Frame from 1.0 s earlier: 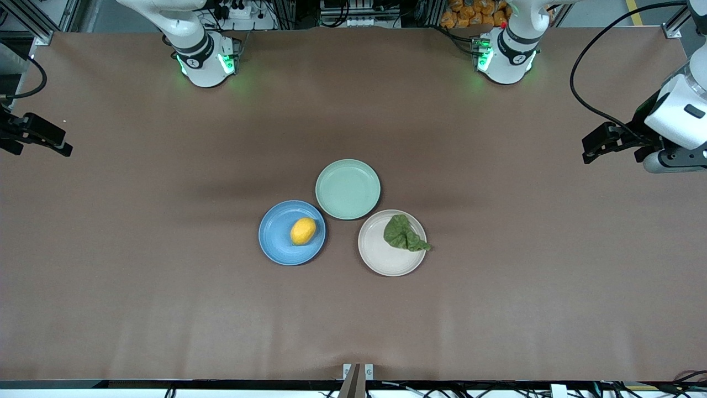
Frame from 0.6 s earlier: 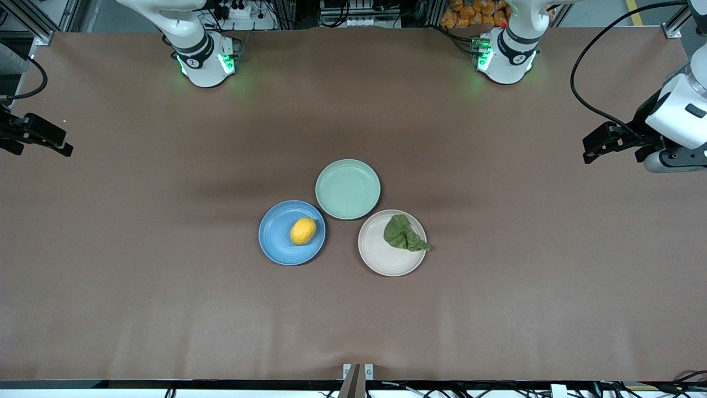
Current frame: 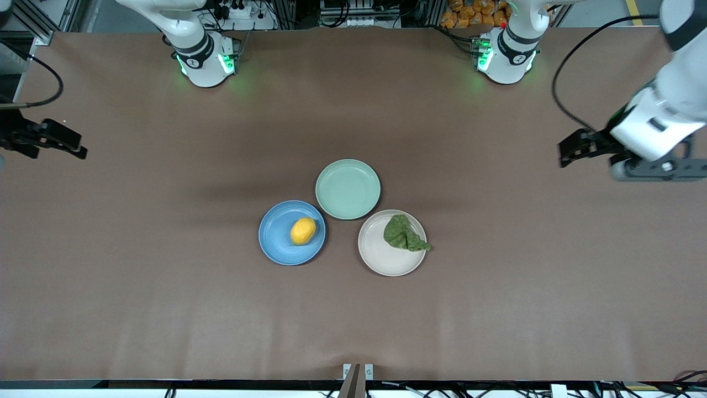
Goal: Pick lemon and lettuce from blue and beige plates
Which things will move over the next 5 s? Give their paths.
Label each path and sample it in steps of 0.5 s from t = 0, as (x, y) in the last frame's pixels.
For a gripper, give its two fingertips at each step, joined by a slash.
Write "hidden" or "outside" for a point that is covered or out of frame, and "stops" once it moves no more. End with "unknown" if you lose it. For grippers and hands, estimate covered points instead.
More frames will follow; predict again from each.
yellow lemon: (303, 231) (303, 231) (303, 231) (303, 231) (303, 231) (303, 231) (303, 232) (283, 237) (238, 246) (202, 249) (168, 251)
green lettuce leaf: (405, 233) (405, 233) (405, 233) (405, 233) (405, 233) (405, 233) (405, 233) (420, 235) (451, 238) (481, 238) (509, 237)
robot's left gripper: (561, 165)/(606, 165) (481, 197)/(520, 197) (410, 217)/(444, 214) (379, 237)/(409, 230) (386, 242)/(414, 234) (388, 238)/(416, 230) (391, 235)/(409, 230) (404, 229)/(404, 229) (434, 227)/(434, 227) (505, 236)/(506, 236) (512, 240)/(521, 236)
robot's right gripper: (41, 155)/(85, 155) (121, 181)/(161, 187) (199, 207)/(232, 220) (249, 220)/(277, 236) (270, 227)/(296, 243) (289, 225)/(313, 240) (299, 226)/(316, 236) (292, 230)/(308, 239) (236, 235)/(256, 243) (197, 239)/(218, 243) (159, 244)/(179, 245)

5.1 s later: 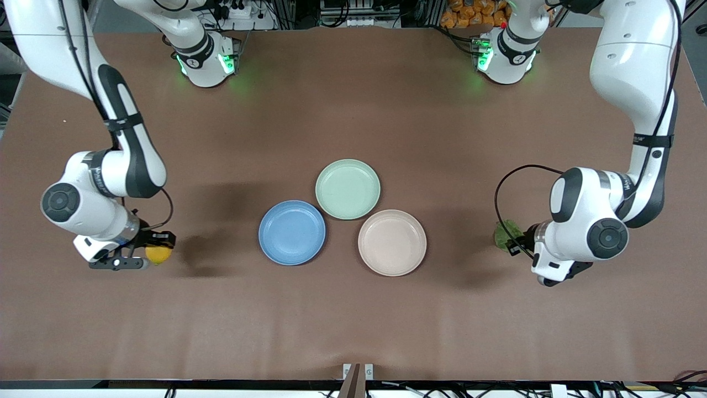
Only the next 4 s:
robot's left gripper: (511, 244)/(525, 236) (535, 237)/(570, 227) (573, 204)/(614, 193) (597, 182)/(641, 171) (595, 169)/(640, 160) (598, 167)/(643, 158) (598, 166)/(644, 157) (599, 164)/(645, 155) (584, 153)/(630, 151)
robot's right gripper: (150, 246)/(170, 246) (150, 245)/(170, 244) (140, 239)/(170, 238) (128, 208)/(160, 207) (117, 185)/(151, 183) (80, 181)/(121, 178) (42, 152)/(89, 149) (38, 139)/(84, 136) (31, 134)/(78, 131)

